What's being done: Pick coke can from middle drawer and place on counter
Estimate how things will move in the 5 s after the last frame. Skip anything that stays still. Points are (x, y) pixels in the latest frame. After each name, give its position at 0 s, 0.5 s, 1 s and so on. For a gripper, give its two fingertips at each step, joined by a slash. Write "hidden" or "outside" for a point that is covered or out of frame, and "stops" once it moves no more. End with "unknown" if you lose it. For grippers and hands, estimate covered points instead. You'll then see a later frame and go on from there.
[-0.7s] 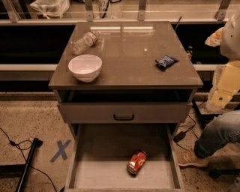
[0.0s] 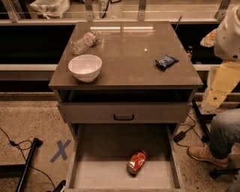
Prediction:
robot gripper with yellow fingers: (201, 43)/(205, 109) (170, 70)/(181, 138) (155, 86)/(168, 152) (145, 99)/(166, 155) (142, 110)/(167, 158) (142, 118)/(168, 161) (138, 123)/(166, 163) (134, 131)/(162, 167) (131, 140)/(158, 171) (129, 149)/(151, 174) (130, 154)/(145, 171)

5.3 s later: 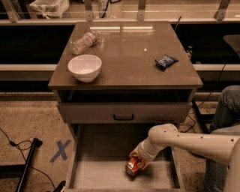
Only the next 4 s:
red coke can: (135, 164) (138, 157) (142, 145) (143, 125) (137, 99) (130, 73) (125, 62) (121, 60) (117, 59)
robot gripper with yellow fingers: (130, 156)/(142, 169) (132, 149)/(144, 163) (137, 135)/(148, 151) (137, 114)/(149, 131) (131, 88)/(143, 106) (124, 61)/(137, 80) (119, 49)/(133, 70) (114, 45)/(129, 67) (109, 40)/(125, 64)

